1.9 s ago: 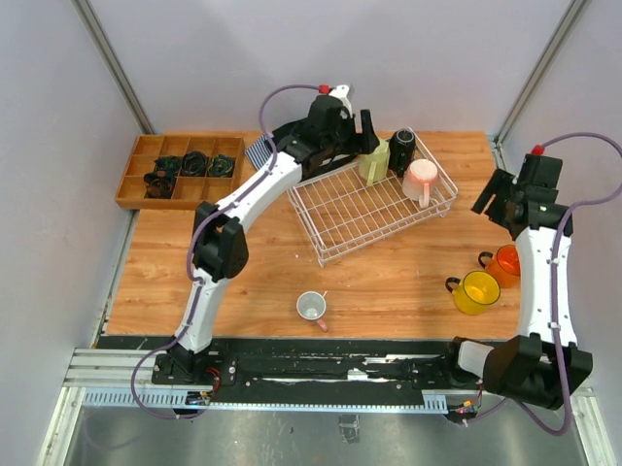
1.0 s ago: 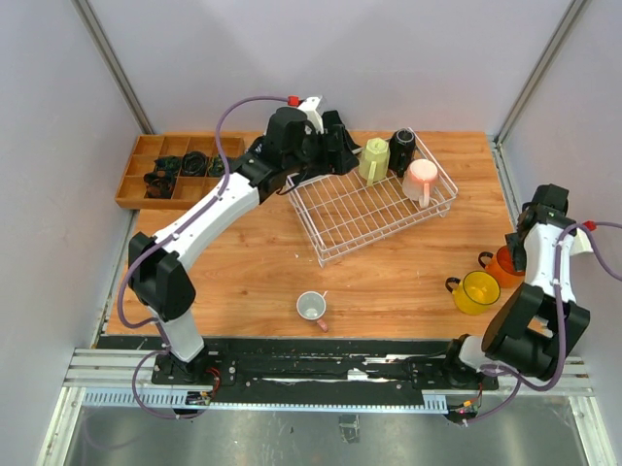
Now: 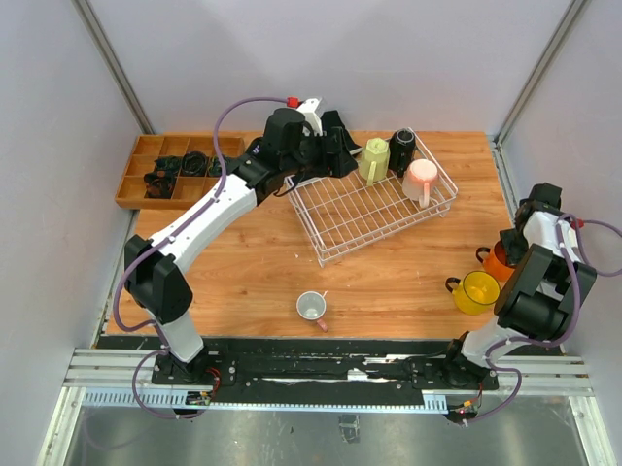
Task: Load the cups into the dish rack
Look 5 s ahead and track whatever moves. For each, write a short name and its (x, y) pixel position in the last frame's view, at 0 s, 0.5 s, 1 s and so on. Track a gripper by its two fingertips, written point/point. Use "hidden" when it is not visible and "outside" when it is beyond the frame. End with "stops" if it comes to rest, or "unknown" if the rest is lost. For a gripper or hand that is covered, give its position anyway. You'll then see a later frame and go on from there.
orange mug with black handle: (501, 262) (499, 255) (499, 253) (499, 253) (499, 256) (499, 235) (483, 188) (449, 138) (417, 123) (395, 129) (387, 129)
robot's left gripper: (330, 162)/(356, 164) (332, 163)/(358, 165) (332, 164)/(358, 166) (333, 167)/(358, 168) (331, 166)/(357, 167) (333, 171)/(357, 171) (350, 191)/(365, 187) (370, 180)/(377, 176) (383, 169)/(384, 168) (392, 160)/(390, 156) (392, 161)/(389, 154)
robot's right gripper: (506, 250)/(510, 264) (506, 229)/(512, 250) (508, 220)/(514, 241) (502, 228)/(507, 248) (498, 238)/(501, 249) (493, 234)/(494, 236) (484, 167)/(485, 169) (441, 118)/(441, 119) (426, 111)/(425, 112) (391, 123)/(391, 124) (384, 124)/(385, 124)

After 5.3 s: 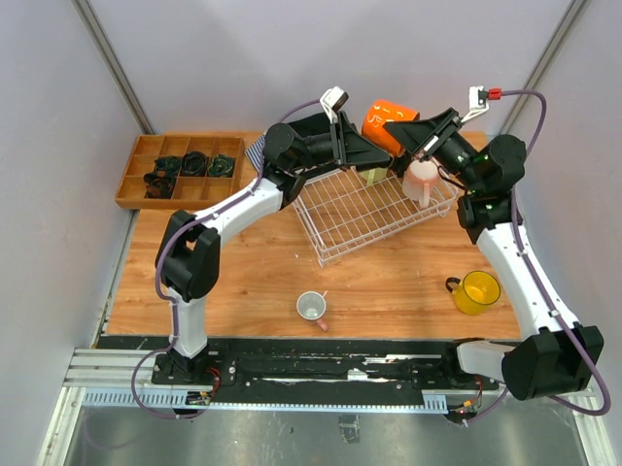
orange mug with black handle: (389, 127) (386, 126) (388, 124) (386, 133) (383, 150) (384, 161) (388, 174) (390, 182) stops
robot's left gripper: (393, 161)/(389, 155) (393, 158)/(389, 151) (393, 155)/(392, 154) (391, 161)/(391, 160) (383, 175)/(385, 174) (371, 177)/(375, 177) (382, 190)/(386, 190) (378, 200)/(382, 200) (382, 210)/(386, 210) stops
robot's right gripper: (386, 123)/(387, 123) (383, 122)/(383, 122) (386, 120)/(387, 120) (383, 126)/(388, 129) (417, 135)/(428, 142) (434, 142)/(457, 151) (448, 153)/(474, 162) (452, 156)/(479, 165) stops

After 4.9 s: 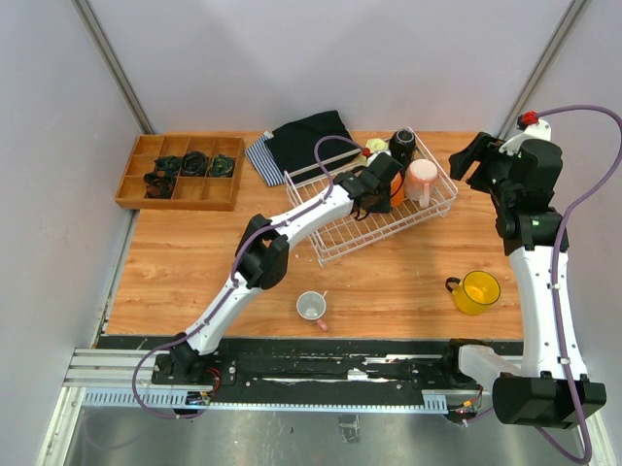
robot's left gripper: (382, 209)/(386, 209) (380, 213)/(384, 213) (377, 215)/(392, 217) (387, 213)/(404, 214) (388, 205)/(406, 204) (386, 207)/(412, 207) (372, 201)/(401, 201) (331, 198)/(360, 197) (327, 195)/(355, 194) (323, 208)/(350, 204) (336, 209)/(358, 203)
robot's right gripper: (453, 156)/(481, 165) (453, 156)/(481, 165) (453, 157)/(481, 165) (452, 157)/(480, 166) (450, 159)/(479, 166) (453, 167)/(484, 176) (462, 185)/(491, 210) (474, 243)/(486, 269) (479, 258)/(484, 280) (484, 276)/(486, 288) (474, 274)/(475, 277)

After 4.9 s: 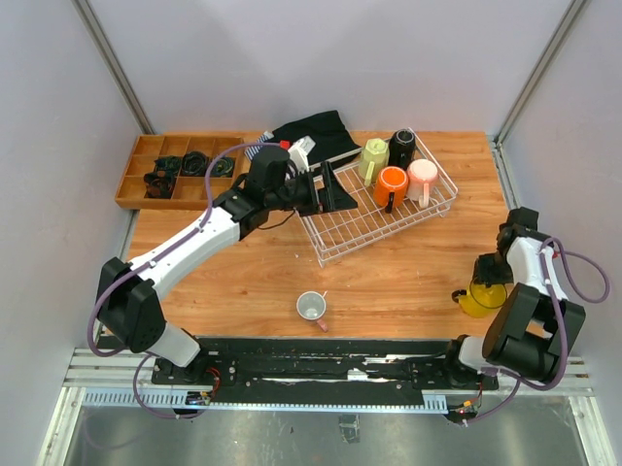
yellow mug with black handle: (481, 297) (476, 223) (443, 194) (410, 165) (381, 140) (380, 139) (371, 144) (362, 150) (352, 150) (349, 164) (345, 174)
robot's left gripper: (333, 208)/(356, 203) (350, 218)/(364, 211) (366, 204)/(376, 193) (376, 183)/(386, 174) (383, 172)/(390, 164) (384, 170)/(385, 167) (381, 172)/(382, 171) (369, 177)/(371, 175) (348, 172)/(351, 171) (346, 189)/(349, 189) (337, 194)/(341, 194)
robot's right gripper: (476, 279)/(476, 282) (475, 205)/(475, 208) (421, 132)/(421, 133) (388, 130)/(388, 131) (379, 133)/(379, 135) (379, 133)/(379, 134) (377, 136)/(377, 139) (381, 145)/(387, 155) (419, 154)/(431, 164) (428, 159)/(442, 169) (431, 161)/(446, 170)

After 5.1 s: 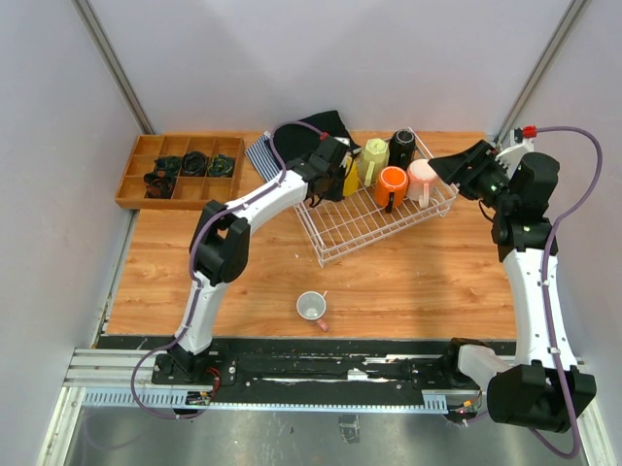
robot's left gripper: (336, 196)/(340, 196) (339, 195)/(342, 195) (340, 190)/(343, 191) (337, 191)/(345, 193) (334, 196)/(347, 198) (340, 196)/(348, 197) (333, 194)/(351, 196) (317, 167)/(339, 168) (269, 204)/(293, 199) (255, 215)/(276, 206) (252, 203)/(273, 193)
robot's right gripper: (431, 161)/(446, 170) (431, 162)/(445, 172) (431, 162)/(445, 172) (431, 163)/(445, 172) (430, 163)/(444, 173) (429, 165)/(443, 174) (428, 166)/(442, 176) (406, 188)/(421, 195) (344, 262)/(357, 255) (323, 294)/(333, 283) (312, 297)/(322, 283)

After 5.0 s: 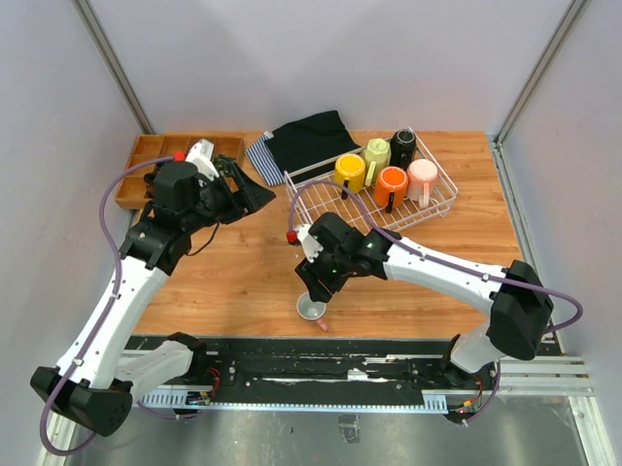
pink printed mug with white interior: (311, 308) (311, 308) (318, 288) (325, 265) (331, 213) (330, 169) (324, 160) (322, 166) (322, 164) (323, 162) (327, 159)
robot's left gripper: (252, 203)/(273, 193) (247, 198)/(268, 188) (244, 199)/(265, 188) (263, 206)/(280, 197) (294, 203)/(299, 198) (316, 192)/(312, 182) (327, 192)/(319, 179) (329, 186)/(323, 175) (329, 182)/(328, 180) (331, 184)/(330, 182) (330, 177)/(332, 176)
robot's right gripper: (312, 298)/(322, 284) (311, 297)/(319, 286) (313, 295)/(314, 293) (332, 256)/(333, 255) (358, 183)/(359, 183) (347, 164)/(348, 164) (340, 156)/(341, 156) (337, 162)/(338, 161) (338, 161)/(339, 160) (342, 173)/(355, 167) (399, 183)/(419, 181)

